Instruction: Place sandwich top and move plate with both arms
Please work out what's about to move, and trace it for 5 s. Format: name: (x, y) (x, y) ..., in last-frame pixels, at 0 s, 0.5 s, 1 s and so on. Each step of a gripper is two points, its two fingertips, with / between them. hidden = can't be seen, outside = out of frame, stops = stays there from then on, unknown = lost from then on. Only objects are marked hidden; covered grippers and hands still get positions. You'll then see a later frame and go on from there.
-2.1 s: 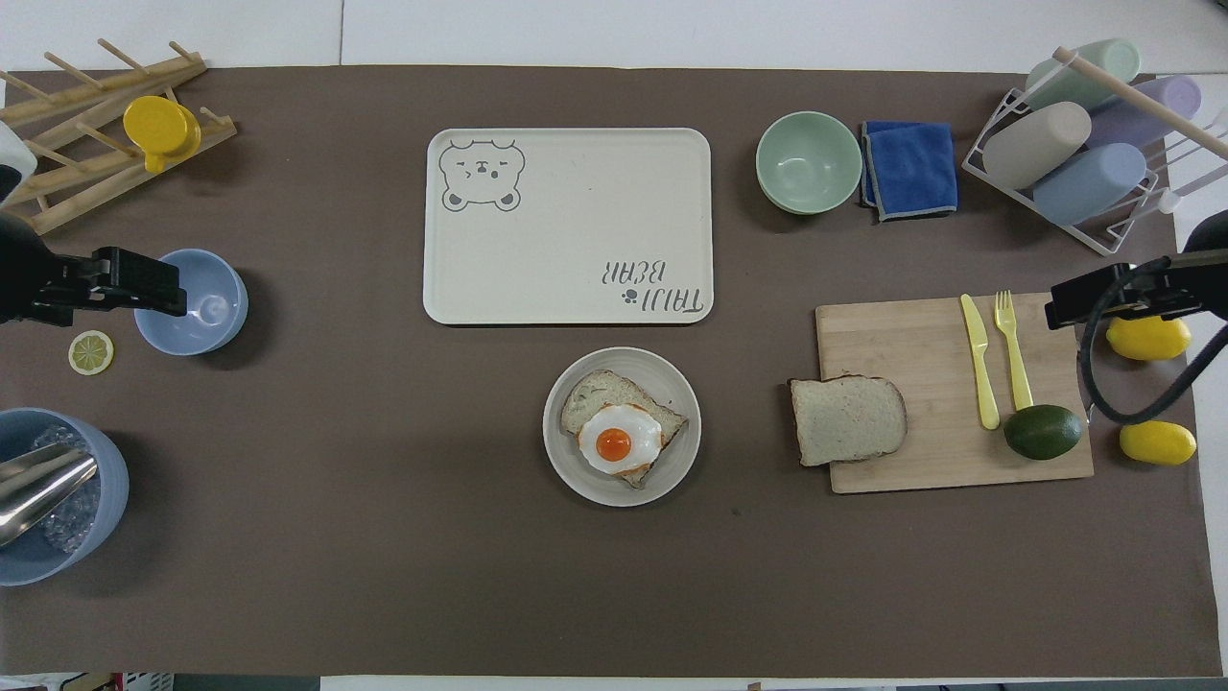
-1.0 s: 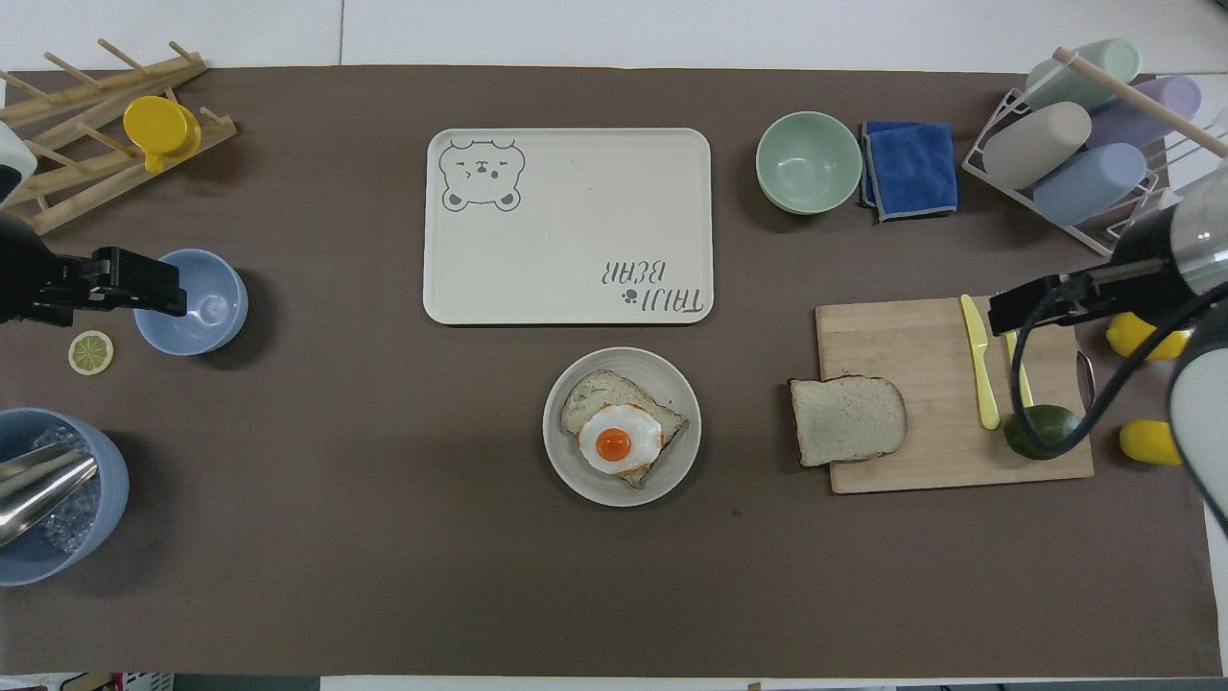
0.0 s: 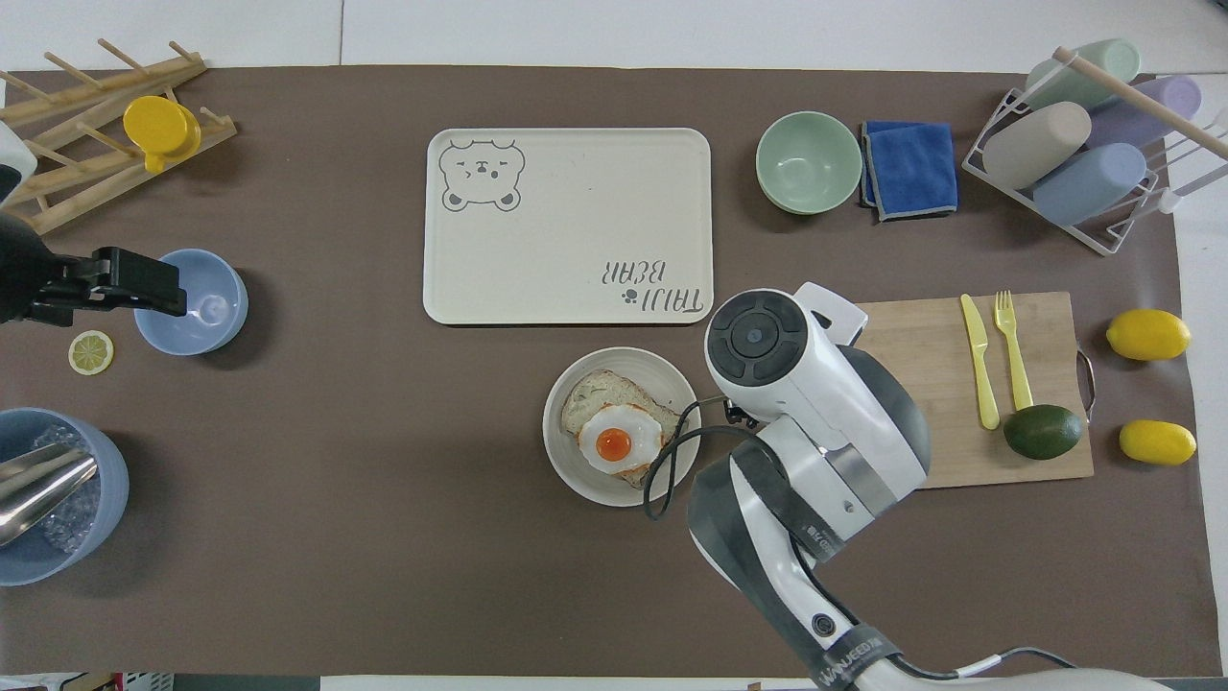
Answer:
plain bread slice: hidden (846, 418) (846, 418) (835, 416) (744, 417) (637, 426) hidden (633, 424) stops
robot's left gripper: (173, 300)/(65, 311) (173, 300)/(65, 311) (173, 300)/(65, 311) (173, 300)/(65, 311) (173, 300)/(65, 311) (173, 300)/(65, 311) (173, 301)/(65, 312) (219, 334)/(116, 342) (431, 417)/(351, 420) (537, 427)/(472, 432) (560, 432)/(513, 438)
robot's right gripper: (835, 394)/(760, 407) (839, 410)/(770, 419) (849, 408)/(784, 420) (835, 410)/(816, 415) (685, 419)/(677, 421) (646, 429)/(636, 432) (631, 406)/(570, 416) (834, 332)/(740, 328) (1086, 321)/(981, 320) (1160, 323)/(1055, 323) (1199, 327)/(1093, 328)

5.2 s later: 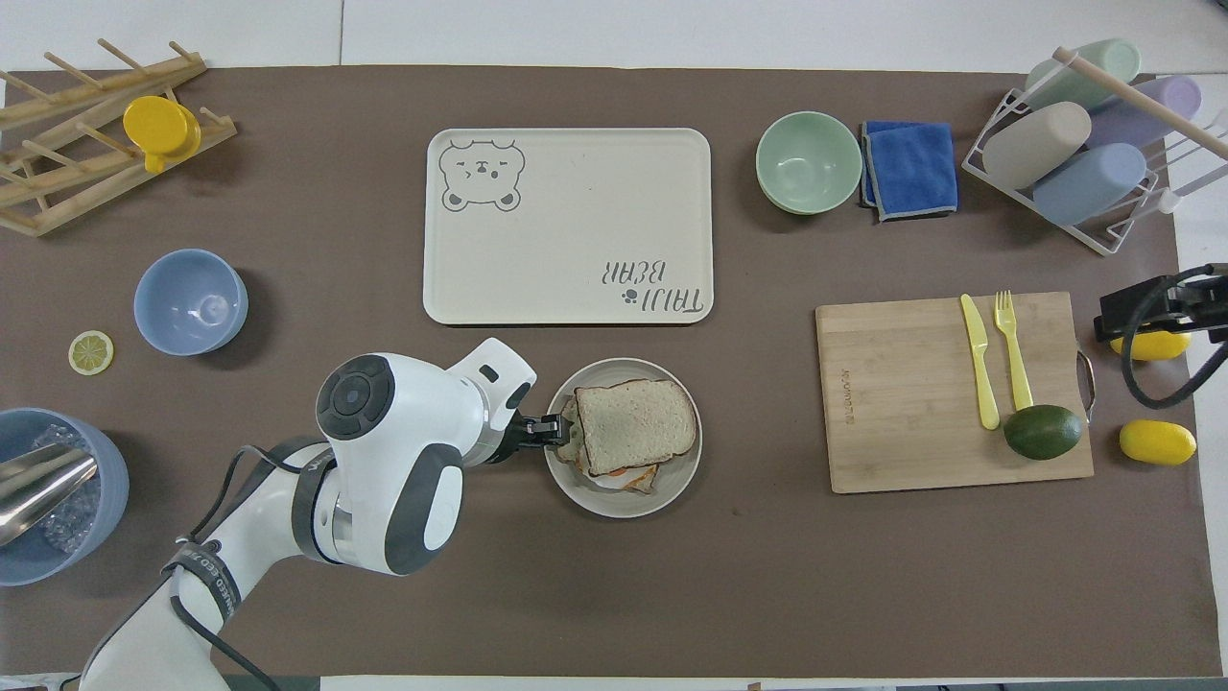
plain bread slice: (633, 424) (633, 424) (622, 395) (577, 283) (541, 192) stops
round white plate: (622, 436) (622, 436) (610, 409) (567, 301) (534, 210) stops
bread slice with fried egg: (614, 443) (616, 443) (606, 416) (561, 308) (528, 217) stops
robot's left gripper: (560, 433)/(519, 438) (552, 440)/(549, 440) (535, 411)/(532, 411) (457, 264)/(455, 265) (457, 219)/(455, 220) (469, 220)/(456, 224) (393, 179)/(329, 199) (235, 197)/(146, 217) (201, 314)/(103, 332) (174, 326)/(70, 343) (147, 320)/(38, 330)

